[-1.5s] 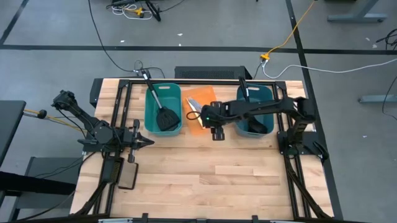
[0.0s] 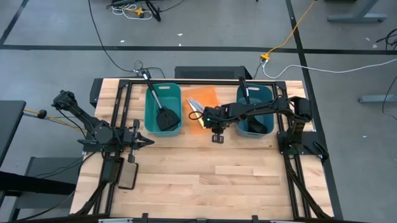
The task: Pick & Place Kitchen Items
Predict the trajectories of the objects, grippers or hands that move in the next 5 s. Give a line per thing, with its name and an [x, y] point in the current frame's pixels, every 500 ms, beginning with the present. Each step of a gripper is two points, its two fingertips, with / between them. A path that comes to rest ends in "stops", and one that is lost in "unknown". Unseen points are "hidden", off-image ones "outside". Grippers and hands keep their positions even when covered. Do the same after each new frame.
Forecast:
robot's left gripper: [154, 142]/[154, 143] [154, 142]/[154, 143] [154, 142]/[154, 143] [152, 134]/[152, 135] [150, 124]/[150, 124] [149, 122]/[149, 122] [150, 123]/[150, 123] [151, 126]/[151, 127] [154, 134]/[154, 135] [153, 126]/[153, 126] [153, 126]/[153, 127]
robot's right gripper: [213, 130]/[213, 129] [212, 132]/[212, 131] [210, 132]/[210, 128] [205, 126]/[205, 118] [229, 121]/[229, 121] [245, 123]/[245, 122] [251, 123]/[251, 123] [251, 124]/[251, 124] [252, 124]/[252, 124] [252, 121]/[252, 120] [252, 121]/[252, 120]

